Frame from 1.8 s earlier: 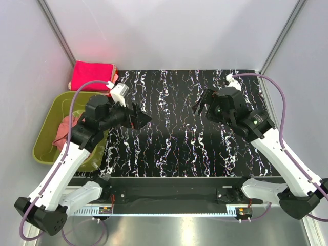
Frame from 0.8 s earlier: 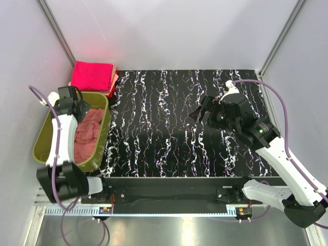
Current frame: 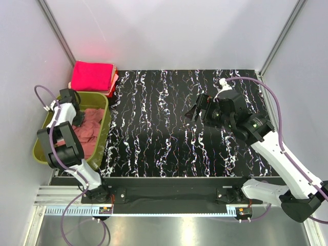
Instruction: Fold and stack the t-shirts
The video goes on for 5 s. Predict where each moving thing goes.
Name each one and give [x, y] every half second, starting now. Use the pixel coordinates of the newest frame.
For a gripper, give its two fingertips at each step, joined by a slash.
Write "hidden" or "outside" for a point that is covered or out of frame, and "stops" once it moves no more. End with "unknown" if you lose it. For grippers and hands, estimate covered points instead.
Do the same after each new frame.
salmon t-shirt: [79, 135] [78, 105] [142, 70] [183, 119] [200, 141] [200, 141] [200, 141] [200, 141] [203, 123] [208, 111] [214, 119]
robot's left gripper: [80, 125]/[80, 125] [67, 62]/[67, 62] [142, 12]/[142, 12] [166, 95]/[170, 93] [134, 127]/[139, 124] [111, 125]/[118, 121] [121, 115]/[129, 112] [162, 140]/[171, 143] [169, 146]/[169, 146] [156, 100]/[156, 100] [155, 116]/[156, 116]
robot's right gripper: [186, 115]/[202, 119] [190, 114]/[205, 118] [193, 114]/[208, 118] [196, 121]/[211, 126] [213, 119]/[227, 130] [231, 119]/[239, 132] [237, 117]/[243, 128] [236, 120]/[240, 127] [240, 120]/[240, 120] [278, 68]/[278, 68] [278, 81]/[278, 81]

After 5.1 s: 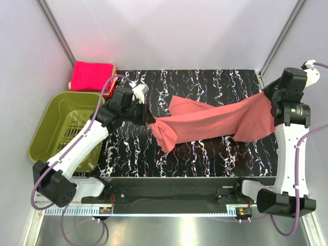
salmon t-shirt: [215, 121] [215, 118] [215, 117] [214, 118] [215, 115] [220, 107] [208, 119] [196, 127] [193, 128] stops
robot's left gripper: [154, 121]/[155, 121] [157, 89]/[157, 89] [177, 114]/[184, 115] [180, 127]/[190, 128] [183, 121]/[183, 121] [155, 86]/[155, 86] [151, 127]/[151, 127] [145, 143]/[145, 143] [133, 142]/[133, 142] stops
robot's right gripper: [270, 87]/[270, 87] [263, 80]/[263, 80] [252, 83]/[252, 83] [244, 99]/[244, 99] [250, 96]/[250, 96] [276, 80]/[276, 80] [254, 93]/[254, 93] [208, 109]/[215, 110] [230, 104]/[235, 105] [226, 111]/[231, 112] [226, 115]/[231, 115]

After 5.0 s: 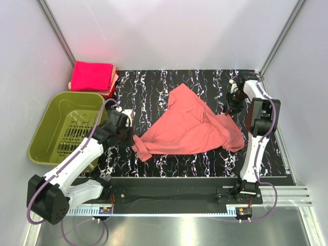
salmon t-shirt: [191, 127] [193, 119] [196, 111] [195, 107] [191, 109] [192, 112] [192, 112] [192, 112] [192, 112] [198, 97] [192, 115]
robot's left gripper: [134, 143]/[134, 143] [134, 143]/[134, 143] [137, 138]/[137, 138] [146, 94]/[146, 94] [137, 139]/[146, 138] [157, 109]/[163, 110] [155, 126]/[162, 129] [161, 148]/[167, 152] [160, 147]/[160, 147] [126, 59]/[126, 59] [134, 130]/[134, 130]
robot's right gripper: [226, 115]/[231, 115] [226, 114]/[229, 115] [233, 109]/[233, 109] [279, 57]/[279, 57] [253, 109]/[253, 109] [249, 100]/[249, 100] [247, 97]/[247, 97] [246, 96]/[246, 96] [246, 96]/[246, 96] [264, 45]/[264, 45] [265, 80]/[265, 80]

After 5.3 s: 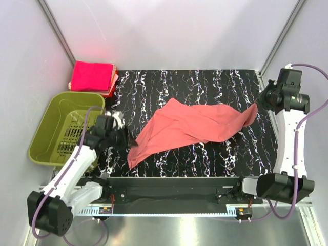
salmon t-shirt: [188, 126] [187, 126] [187, 126] [187, 126] [186, 126] [183, 119] [183, 122] [186, 125] stops
robot's left gripper: [131, 147]/[138, 145] [156, 92]/[161, 92] [167, 97]/[172, 96] [173, 98]/[176, 98] [174, 100]/[174, 100] [171, 73]/[171, 73] [157, 91]/[157, 91] [175, 150]/[175, 150] [172, 147]/[176, 150] [162, 147]/[167, 151] [161, 152]/[167, 156]
robot's right gripper: [257, 102]/[257, 102] [250, 99]/[250, 99] [245, 97]/[245, 97] [244, 96]/[244, 96] [244, 96]/[244, 96] [248, 83]/[248, 83] [251, 91]/[251, 91] [244, 107]/[244, 107] [243, 107]/[243, 107] stops

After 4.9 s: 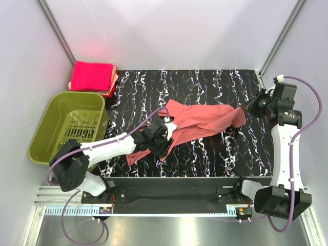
salmon t-shirt: [186, 126] [186, 126] [186, 126] [184, 120] [194, 118] [209, 129] [208, 111] [220, 65] [216, 100] [206, 129] [194, 128]
robot's left gripper: [161, 151]/[167, 155] [161, 155]/[165, 159] [162, 157]/[165, 159] [160, 135]/[160, 135] [90, 62]/[90, 62] [101, 78]/[101, 78] [133, 56]/[133, 56] [127, 59]/[127, 59] [105, 77]/[105, 77] [142, 68]/[142, 68] [143, 84]/[143, 84]
robot's right gripper: [241, 106]/[241, 106] [241, 106]/[241, 106] [242, 105]/[242, 105] [246, 96]/[246, 96] [304, 46]/[304, 46] outside [278, 34]/[278, 34] [312, 25]/[312, 25] outside [288, 38]/[288, 38] [242, 71]/[242, 71]

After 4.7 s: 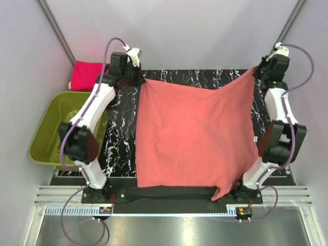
salmon t-shirt: [197, 134] [193, 123] [191, 117] [191, 121] [191, 123] [190, 124] [190, 125] stops
robot's left gripper: [144, 81]/[144, 81] [141, 84]/[141, 84] [138, 80]/[138, 80] [136, 89]/[136, 89] [132, 91]/[132, 91] [133, 95]/[133, 95] [133, 108]/[133, 108] [132, 109]/[132, 109] [130, 110]/[130, 110] [130, 111]/[134, 112] [137, 112]/[141, 112]
robot's right gripper: [256, 69]/[256, 69] [238, 73]/[238, 73] [240, 79]/[240, 79] [239, 93]/[239, 93] [241, 100]/[241, 100] [243, 100]/[243, 100] [239, 115]/[239, 115] [239, 116]/[239, 116] [239, 118]/[239, 118] [237, 116]/[241, 119] [213, 103]/[220, 106]

